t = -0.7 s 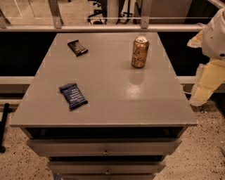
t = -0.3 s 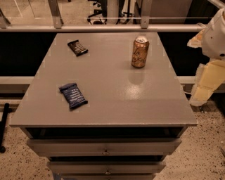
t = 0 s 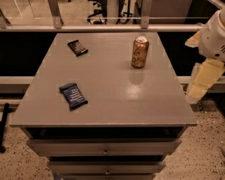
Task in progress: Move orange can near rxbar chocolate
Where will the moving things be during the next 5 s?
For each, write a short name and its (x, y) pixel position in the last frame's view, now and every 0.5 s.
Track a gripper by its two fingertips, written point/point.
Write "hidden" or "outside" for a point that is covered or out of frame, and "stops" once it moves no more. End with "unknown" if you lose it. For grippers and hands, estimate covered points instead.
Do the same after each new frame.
orange can: (140, 52) (140, 52) (140, 52) (140, 52) (139, 52) (139, 51) (139, 47) (141, 38) (137, 38) (120, 37) (105, 36)
robot gripper with yellow fingers: (189, 101)/(186, 44) (164, 83)/(171, 40) (145, 72)/(157, 39) (137, 67)/(152, 36) (130, 62)/(143, 39) (126, 57)/(135, 42) (127, 50)/(133, 39) (130, 41)/(136, 30) (126, 41)/(132, 30) (109, 40)/(116, 29) (95, 38)/(101, 28)

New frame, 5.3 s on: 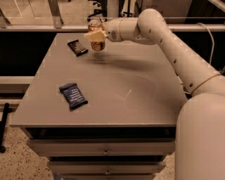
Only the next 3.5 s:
orange can: (97, 36) (94, 36) (95, 37) (94, 38) (92, 40) stops
robot gripper with yellow fingers: (85, 37)/(92, 27) (82, 37)/(89, 28) (83, 37)/(90, 29) (82, 38)/(89, 30) (79, 40)/(88, 31) (83, 43)/(95, 27) (104, 40)/(120, 20) (123, 37)/(141, 14)

